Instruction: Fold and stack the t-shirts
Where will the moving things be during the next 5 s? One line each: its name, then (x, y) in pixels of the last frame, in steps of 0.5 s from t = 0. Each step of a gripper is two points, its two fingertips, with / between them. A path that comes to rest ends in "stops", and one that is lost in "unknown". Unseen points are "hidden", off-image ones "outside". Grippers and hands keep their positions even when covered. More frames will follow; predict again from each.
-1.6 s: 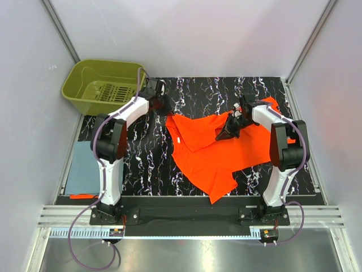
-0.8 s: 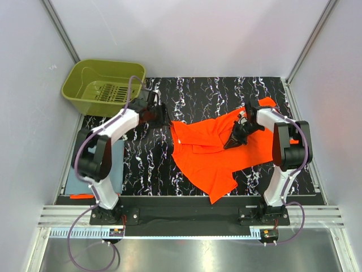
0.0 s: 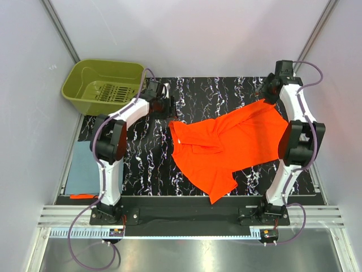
robot's left gripper: (167, 119)/(177, 117) (168, 128)/(172, 127) (160, 122)/(171, 122) (178, 137)/(186, 138) (189, 151)/(196, 151) (191, 150)/(198, 150) (195, 148)/(198, 148) (197, 146)/(197, 146) (199, 144)/(199, 144) (199, 143)/(199, 143) (197, 137)/(197, 137)
robot's right gripper: (256, 95)/(264, 101) (261, 97)/(261, 97) (262, 95)/(266, 98) (265, 92)/(273, 98) (261, 105)/(268, 110) (263, 103)/(270, 109) (264, 103)/(271, 109) (276, 105)/(279, 108) (274, 105)/(277, 108) (275, 106)/(275, 106) (276, 103)/(276, 103)

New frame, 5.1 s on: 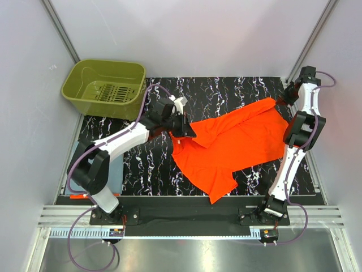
orange t-shirt: (231, 145) (231, 145) (231, 146) (231, 146) (231, 146) (231, 146) (231, 146) (231, 146) (231, 146) (226, 141) (224, 136)
robot's left gripper: (196, 135)/(196, 135) (194, 135)/(194, 135) (192, 139)/(192, 139) (193, 142)/(193, 142) (194, 147)/(194, 147) (190, 154)/(192, 154) (171, 130)/(182, 130) (161, 133)/(173, 132) (166, 132)/(171, 131) (165, 124)/(165, 124) (158, 116)/(161, 115)
robot's right gripper: (277, 103)/(277, 103) (279, 105)/(279, 105) (281, 107)/(281, 107) (283, 109)/(283, 109) (284, 111)/(284, 111) (283, 114)/(284, 115) (278, 106)/(289, 114) (272, 100)/(282, 108) (271, 103)/(278, 108) (275, 105)/(275, 105) (274, 102)/(274, 103)

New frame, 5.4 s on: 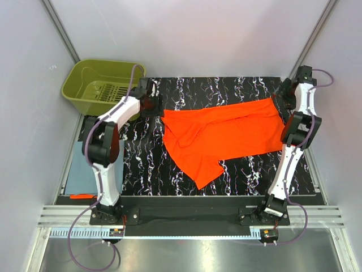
robot's left gripper: (153, 117)/(164, 116) (171, 143)/(182, 143) (175, 143)/(184, 142) (180, 138)/(181, 138) (178, 135)/(178, 135) (177, 133)/(177, 133) (175, 132)/(175, 132) (175, 132)/(175, 132) (175, 131)/(175, 131) (174, 134)/(174, 134) (171, 140)/(176, 138)
robot's right gripper: (273, 99)/(285, 108) (237, 112)/(245, 118) (199, 134)/(202, 137) (198, 137)/(200, 138) (196, 134)/(198, 136) (196, 134)/(199, 137) (196, 135)/(199, 137) (197, 135)/(199, 136) (198, 132)/(198, 132) (201, 137)/(201, 137) (206, 142)/(211, 144)

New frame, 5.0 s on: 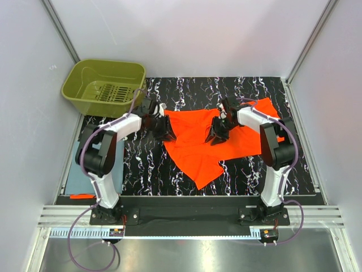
robot's left gripper: (171, 140)/(176, 138) (172, 110)/(179, 109) (169, 121)/(173, 120) (164, 113)/(169, 112) (158, 115)/(170, 112) (162, 118)/(170, 117) (164, 124)/(171, 122) (167, 120)/(170, 119) stops
robot's right gripper: (206, 142)/(211, 144) (246, 99)/(255, 104) (262, 99)/(268, 102) (263, 97)/(271, 100) (266, 98)/(280, 104) (272, 98)/(281, 105) (269, 102)/(278, 109) (270, 106)/(275, 111) (271, 106)/(275, 111) (270, 111)/(273, 114) (270, 111)/(272, 113)

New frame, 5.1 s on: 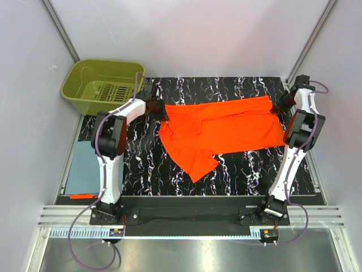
robot's left gripper: (168, 119)/(168, 119) (165, 120)/(165, 120) (164, 118)/(164, 118) (161, 123)/(164, 122) (168, 131)/(175, 131) (162, 169)/(171, 164) (168, 162)/(174, 157) (173, 159)/(173, 159) (172, 156)/(172, 156) stops
robot's right gripper: (271, 111)/(272, 112) (275, 108)/(275, 108) (274, 103)/(275, 104) (277, 111)/(280, 114) (266, 120)/(274, 128) (238, 137)/(248, 144) (239, 140)/(250, 147) (258, 139)/(266, 148) (281, 139)/(287, 148) (283, 142)/(287, 148) (285, 145)/(285, 146)

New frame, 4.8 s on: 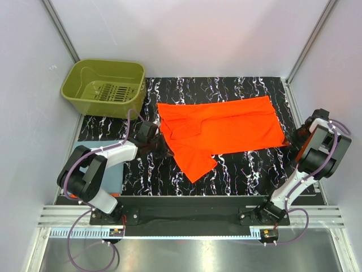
orange t-shirt: (219, 131) (219, 131) (218, 127) (217, 122) (217, 120) stops
robot's left gripper: (174, 154)/(174, 154) (173, 151)/(173, 151) (169, 142)/(169, 142) (167, 129)/(167, 129) (167, 126)/(167, 126) (167, 123)/(167, 123) (168, 120)/(168, 120) (164, 123)/(170, 118) (158, 132)/(167, 128) (165, 138)/(169, 137) (163, 132)/(167, 131)
robot's right gripper: (284, 144)/(287, 148) (286, 146)/(286, 146) (287, 131)/(287, 131) (282, 119)/(282, 119) (281, 116)/(281, 116) (279, 114)/(279, 114) (279, 113)/(279, 113) (276, 109)/(281, 115) (275, 100)/(284, 108) (215, 119)/(220, 121) (210, 126)/(211, 127)

